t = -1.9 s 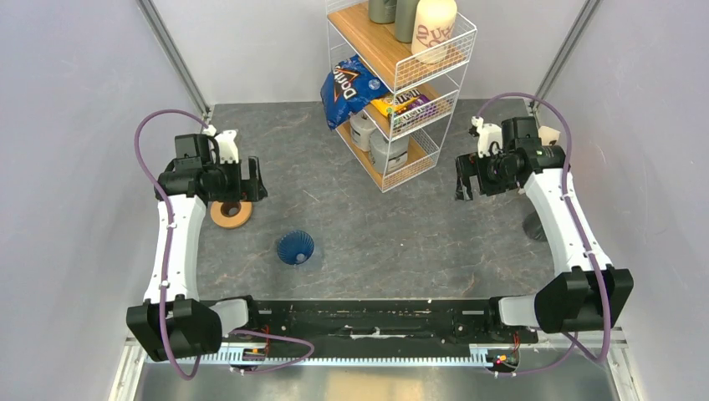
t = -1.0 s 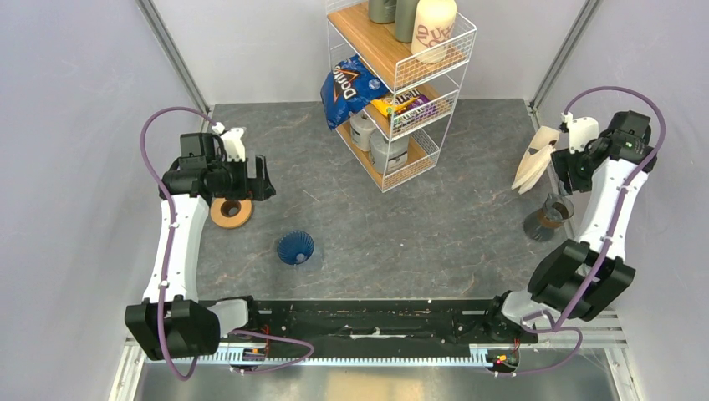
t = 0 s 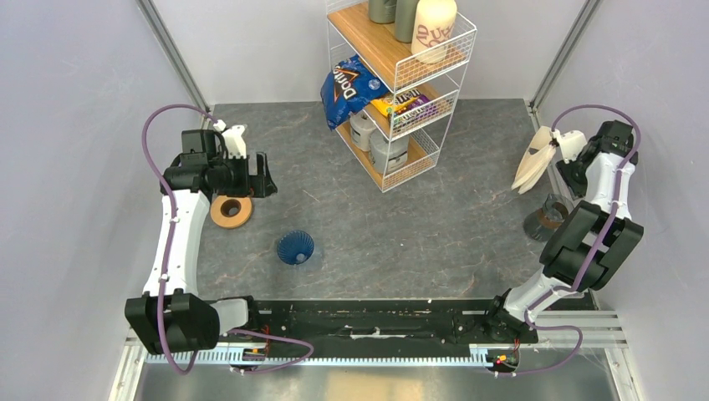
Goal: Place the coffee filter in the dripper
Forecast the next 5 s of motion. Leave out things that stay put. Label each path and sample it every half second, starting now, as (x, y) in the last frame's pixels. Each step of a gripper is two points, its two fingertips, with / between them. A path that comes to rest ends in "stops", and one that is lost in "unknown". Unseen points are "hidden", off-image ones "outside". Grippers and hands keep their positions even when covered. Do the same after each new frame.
glass carafe: (547, 218) (533, 222) (500, 222) (498, 222) (484, 218) (469, 211) (460, 208) (450, 211) (442, 217) (434, 222) (419, 230)
robot's left gripper: (247, 188)/(275, 189) (247, 186)/(275, 187) (248, 185)/(276, 186) (251, 184)/(278, 185) (256, 187)/(282, 188) (259, 192)/(285, 194) (260, 192)/(285, 194) (261, 197)/(286, 199) (261, 198)/(286, 200) (262, 202)/(287, 204) (262, 205)/(287, 206)
robot's right gripper: (575, 198)/(585, 194) (555, 211)/(563, 208) (520, 207)/(528, 203) (516, 231)/(524, 225) (498, 237)/(504, 228) (476, 235)/(483, 220) (471, 225)/(479, 207) (461, 219)/(467, 198) (452, 217)/(459, 195) (441, 230)/(439, 204) (410, 248)/(399, 221)

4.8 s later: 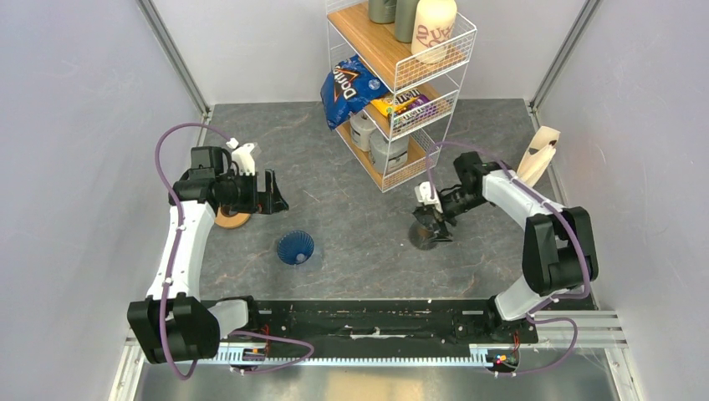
glass carafe: (425, 227) (408, 234) (411, 233) (403, 231) (390, 233) (384, 234) stops
robot's left gripper: (262, 205)/(287, 206) (262, 205)/(287, 206) (262, 205)/(287, 206) (262, 204)/(287, 206) (262, 205)/(287, 207) (263, 205)/(287, 207) (263, 205)/(287, 207) (262, 205)/(287, 207) (234, 215)/(259, 211) (216, 234)/(237, 221) (215, 231)/(229, 213)
robot's right gripper: (423, 242)/(414, 214) (405, 244)/(396, 217) (422, 239)/(418, 211) (407, 246)/(410, 223) (386, 246)/(394, 223) (378, 247)/(390, 224) (376, 243)/(392, 222) (376, 234)/(393, 211) (394, 221)/(411, 197) (405, 231)/(422, 209) (403, 233)/(419, 212)

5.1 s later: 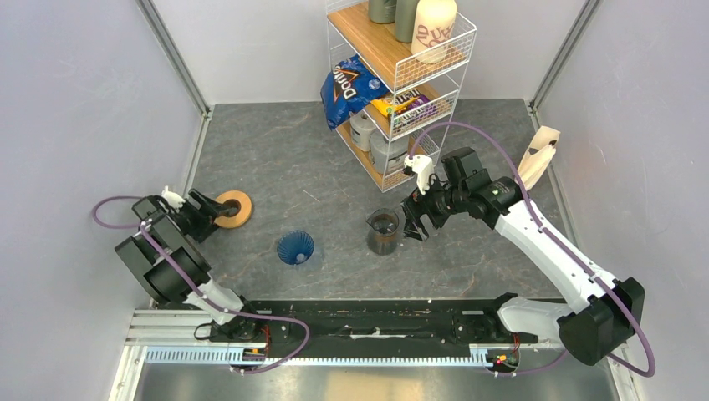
wooden ring holder: (230, 209) (234, 206) (236, 187) (300, 194) (347, 210) (366, 216) (372, 213) (376, 215) (380, 215) stops
robot's left gripper: (217, 225)/(229, 208) (224, 210)/(226, 206) (220, 193)/(220, 192) (286, 183)/(286, 183) (344, 215)/(344, 215) (356, 210)/(356, 210) (360, 204)/(360, 204) (353, 205)/(356, 201) (342, 197)/(346, 193) stops
robot's right gripper: (403, 233)/(419, 213) (402, 234)/(418, 214) (403, 234)/(418, 214) (416, 206)/(431, 197) (415, 196)/(415, 201) (399, 211)/(398, 211) (392, 216)/(392, 216) (394, 218)/(394, 218) (400, 218)/(400, 218) stops

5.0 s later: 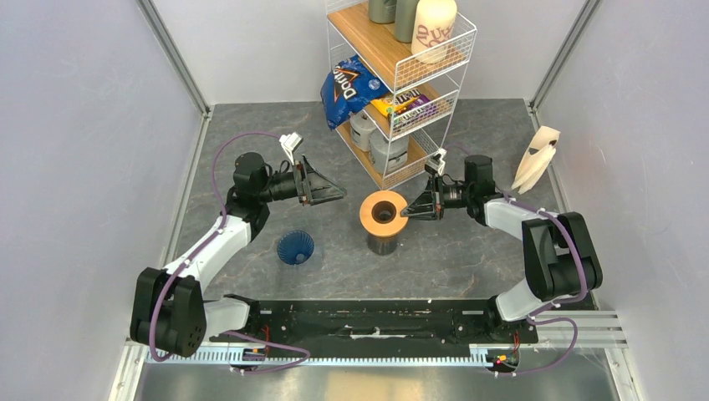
blue ribbed dripper: (295, 248) (295, 248) (295, 248) (295, 248) (295, 248) (296, 242) (302, 223) (340, 199) (368, 194) (383, 205) (386, 207)
robot's left gripper: (343, 195)/(346, 191) (344, 196)/(347, 192) (342, 202)/(347, 198) (315, 205)/(331, 208) (271, 231)/(288, 241) (281, 243)/(288, 248) (289, 220)/(289, 220) (328, 193)/(328, 193) (356, 193)/(356, 193) (370, 203)/(370, 203) (372, 205)/(372, 205)
robot's right gripper: (402, 216)/(402, 216) (401, 217)/(402, 219) (401, 215)/(407, 224) (416, 220)/(428, 220) (430, 224)/(448, 213) (431, 226)/(448, 216) (430, 223)/(448, 213) (438, 196)/(461, 187) stops

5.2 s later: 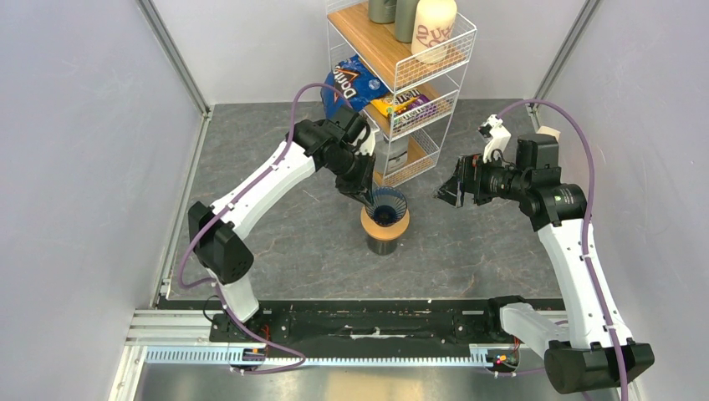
robot's left gripper: (371, 203)/(372, 204) (372, 205)/(376, 206) (353, 193)/(380, 196) (354, 194)/(364, 196) (364, 199)/(372, 200) (370, 202)/(375, 202) (375, 204)/(376, 204) stops
robot's right gripper: (435, 193)/(458, 187) (434, 194)/(457, 188) (433, 195)/(454, 188) (412, 202)/(430, 196) (405, 205)/(417, 201) (403, 207)/(412, 204) (402, 202)/(408, 200) stops

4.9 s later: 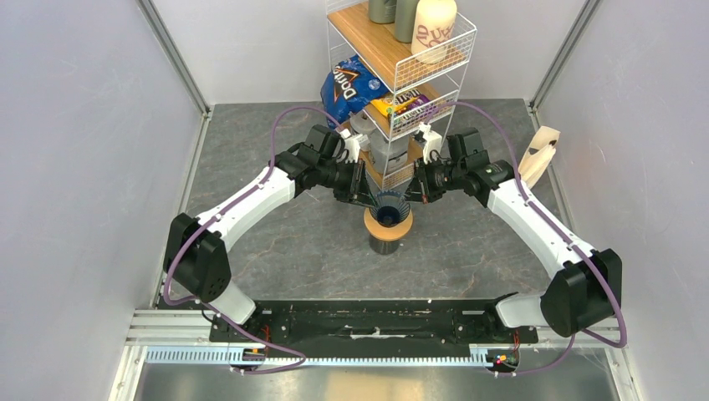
robot's left gripper: (375, 206)/(376, 206) (371, 206)/(378, 206) (368, 200)/(381, 202) (313, 163)/(332, 164) (298, 185)/(317, 195) (295, 179)/(314, 190) (300, 178)/(318, 185) (304, 173)/(321, 176) (305, 171)/(323, 173) stops
robot's right gripper: (403, 199)/(403, 199) (400, 203)/(403, 201) (396, 207)/(408, 200) (436, 182)/(457, 169) (480, 183)/(500, 179) (528, 174)/(536, 176) (539, 150)/(540, 150) (541, 149)/(544, 150) stops

